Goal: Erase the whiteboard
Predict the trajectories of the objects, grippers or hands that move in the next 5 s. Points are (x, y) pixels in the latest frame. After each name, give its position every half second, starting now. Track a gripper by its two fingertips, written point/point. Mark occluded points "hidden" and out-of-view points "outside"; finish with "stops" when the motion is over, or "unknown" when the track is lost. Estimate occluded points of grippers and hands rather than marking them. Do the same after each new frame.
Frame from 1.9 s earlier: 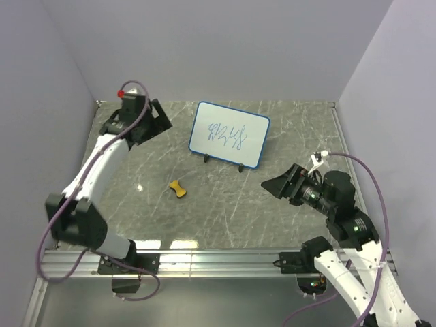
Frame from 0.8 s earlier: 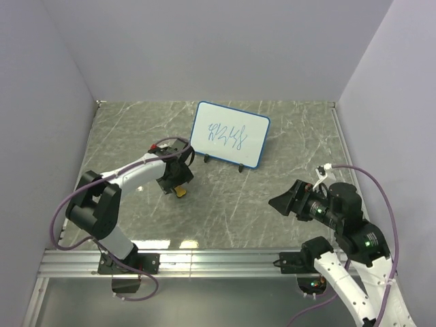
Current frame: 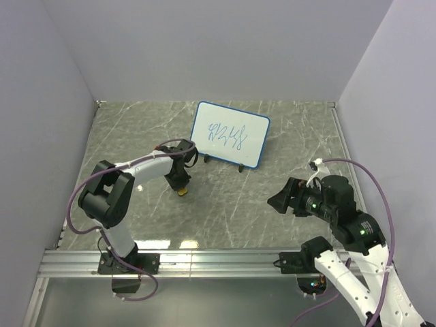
blue-framed whiteboard: (229, 134) (229, 134) (229, 134) (229, 134) (228, 135) (223, 136) stops
yellow bone-shaped eraser: (180, 187) (209, 153) (219, 146) (220, 148) (213, 152) (212, 156) (220, 161) (226, 160) (214, 147) (209, 139) (227, 149)
robot's left gripper: (179, 189)/(182, 187) (203, 151)/(207, 150) (224, 147)/(228, 146) (219, 148)/(223, 147) (212, 152)/(216, 152) (208, 157)/(212, 157) (220, 163)/(224, 163) (227, 161)/(231, 161) (210, 145)/(213, 145) (209, 141)/(212, 140) (232, 152)/(236, 153)
robot's right gripper: (269, 199)/(286, 201) (261, 151)/(277, 159) (272, 116)/(283, 127) (262, 130)/(269, 139) (252, 140)/(258, 146) (243, 153)/(245, 155) (242, 160)/(243, 160) stops

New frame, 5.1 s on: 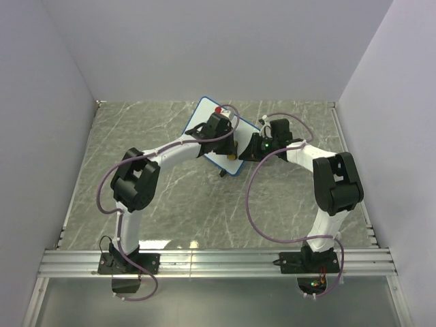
yellow bone-shaped eraser: (232, 151) (200, 132) (189, 127) (217, 127) (243, 142) (219, 137) (217, 135) (219, 130) (189, 118) (180, 123) (152, 142)
robot's left gripper: (231, 151)/(234, 152) (200, 134)/(203, 133) (189, 129)/(192, 129) (219, 129)/(222, 129) (243, 144)/(246, 144) (217, 139)/(220, 139) (217, 139)/(220, 139) (223, 134)/(226, 135) (189, 120)/(192, 119) (181, 124)/(184, 123) (152, 143)/(155, 142)

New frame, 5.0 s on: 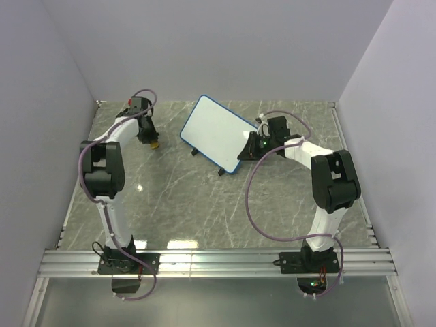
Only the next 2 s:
yellow bone-shaped eraser: (153, 141) (148, 154) (150, 162) stops
robot's left gripper: (153, 142)/(156, 140) (144, 154)/(148, 152) (135, 174)/(156, 166) (165, 146)/(187, 140) (163, 141)/(187, 134)
robot's right gripper: (238, 159)/(240, 159) (237, 170)/(253, 175) (248, 160)/(266, 166) (245, 159)/(262, 163) (251, 162)/(268, 166)

